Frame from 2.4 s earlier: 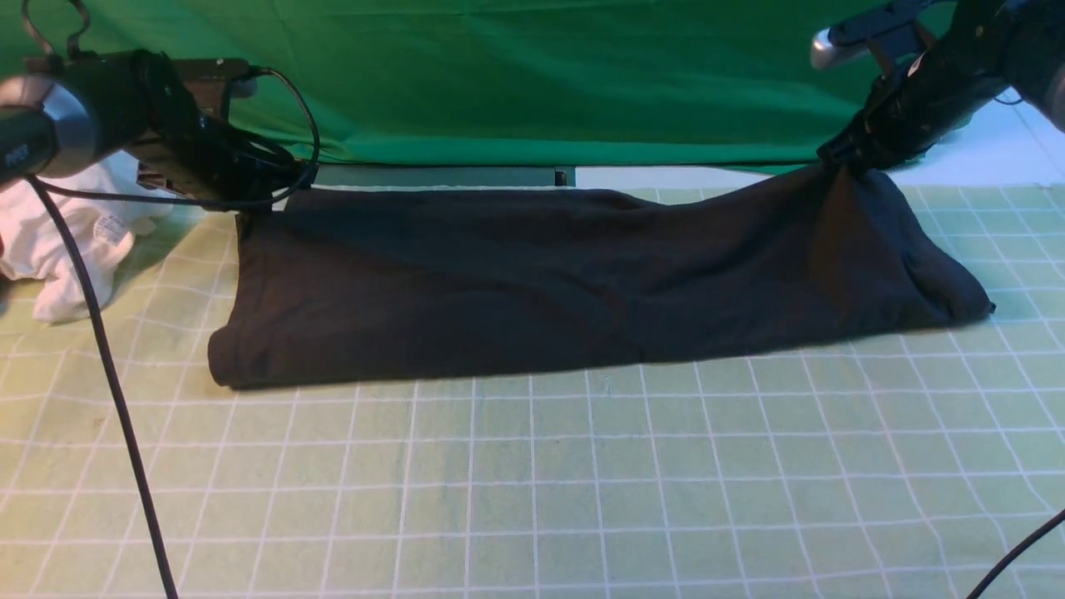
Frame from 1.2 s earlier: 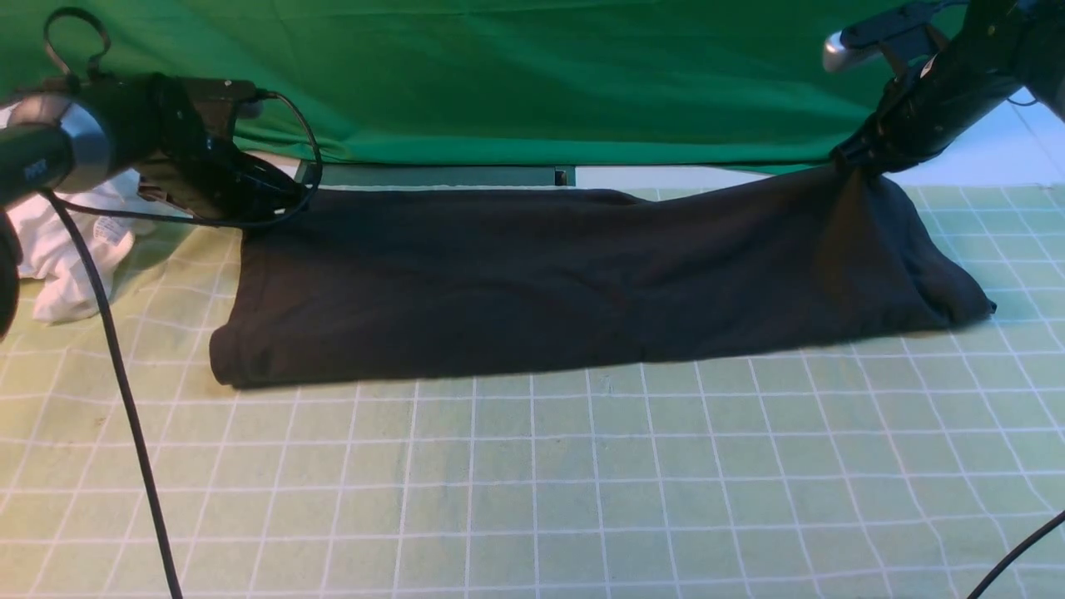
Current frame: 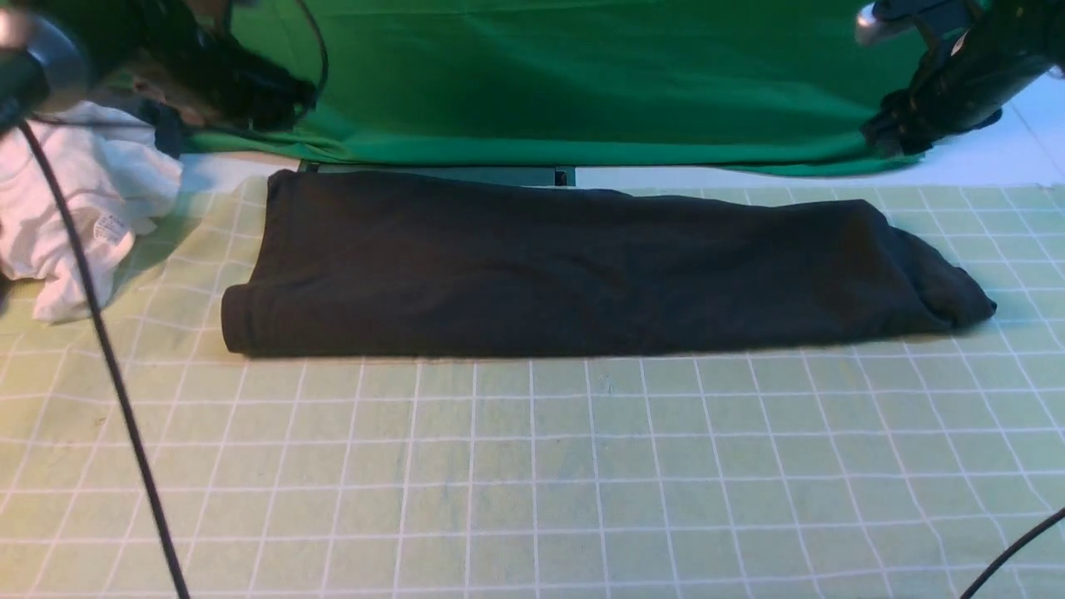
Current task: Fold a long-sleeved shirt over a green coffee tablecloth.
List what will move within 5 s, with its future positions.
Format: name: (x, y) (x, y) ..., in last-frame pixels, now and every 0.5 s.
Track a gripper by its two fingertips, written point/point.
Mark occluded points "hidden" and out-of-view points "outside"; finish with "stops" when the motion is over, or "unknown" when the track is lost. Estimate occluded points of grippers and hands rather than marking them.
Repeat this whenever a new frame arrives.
black long-sleeved shirt: (576, 271) (575, 272) (575, 272) (576, 272) (588, 265) (600, 259) (560, 264) (532, 271) (525, 273) stops
robot's left gripper: (250, 103)/(288, 105) (322, 282)/(331, 282) (293, 227)/(303, 228) outside outside outside/(9, 408) (13, 388)/(34, 388) (13, 380)/(34, 380) (13, 378)/(34, 378) (13, 374)/(34, 374) outside/(11, 362)
robot's right gripper: (884, 147)/(922, 132) (907, 289)/(911, 288) (976, 219)/(1014, 212) (920, 307)/(974, 303) (944, 275)/(953, 274) (930, 40)/(941, 38) (469, 161)/(478, 157) (413, 194)/(422, 191) (367, 205)/(394, 195) (387, 121)/(391, 118) (357, 258)/(359, 256)

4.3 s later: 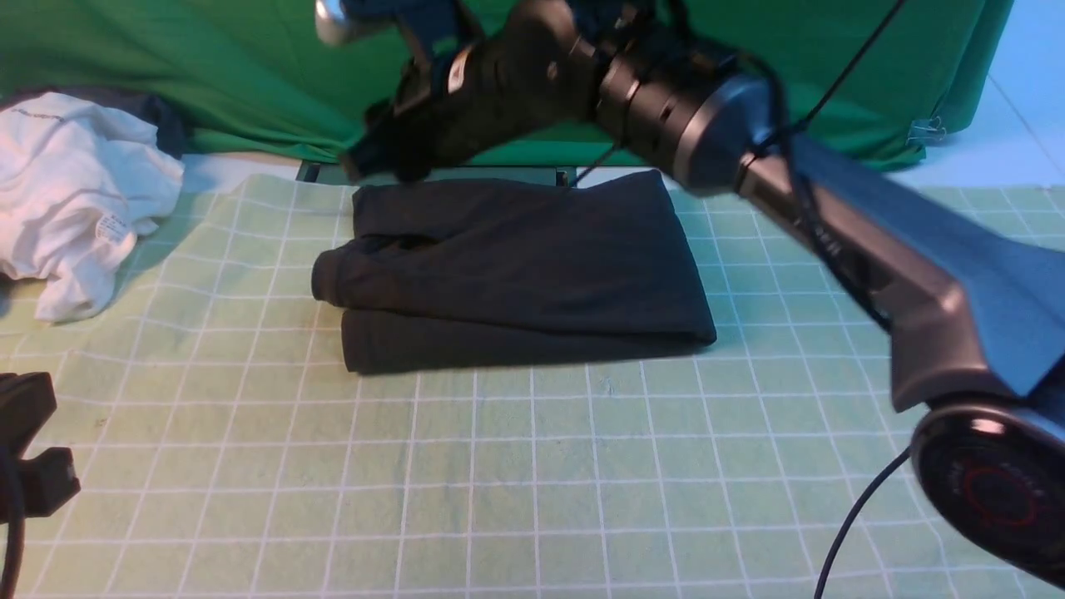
robot's left gripper: (13, 378)/(34, 378) (15, 371)/(36, 370) outside outside outside stops
robot's right gripper: (367, 146)/(398, 130) (363, 253)/(365, 252) (449, 35)/(451, 33) outside (1026, 245)/(1028, 244) (939, 453)/(943, 451) outside outside outside outside outside

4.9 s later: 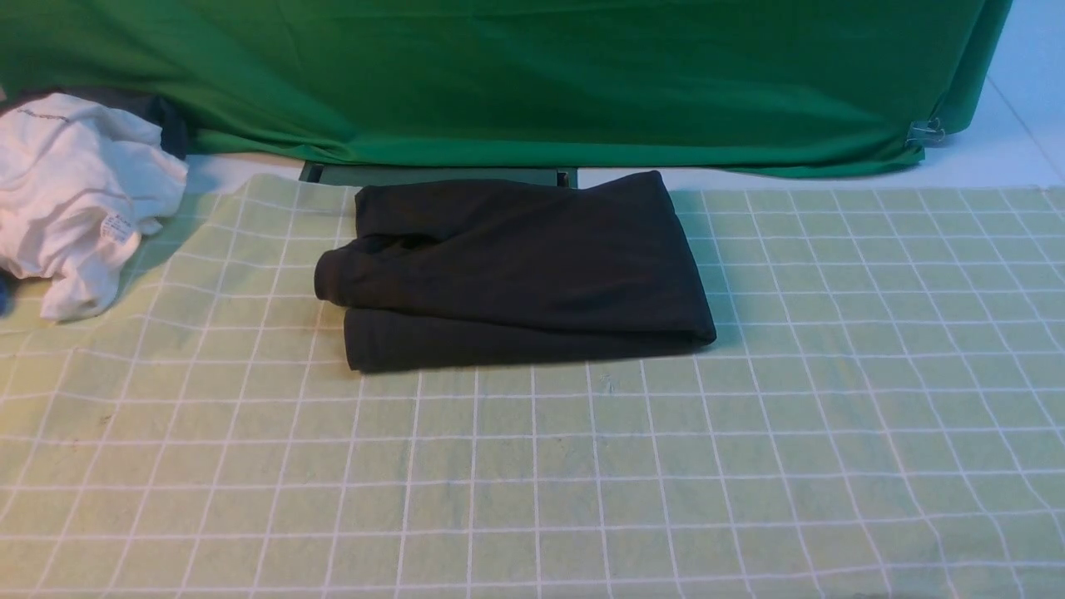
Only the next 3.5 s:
robot's left gripper: outside outside outside (6, 543)/(9, 543) stops

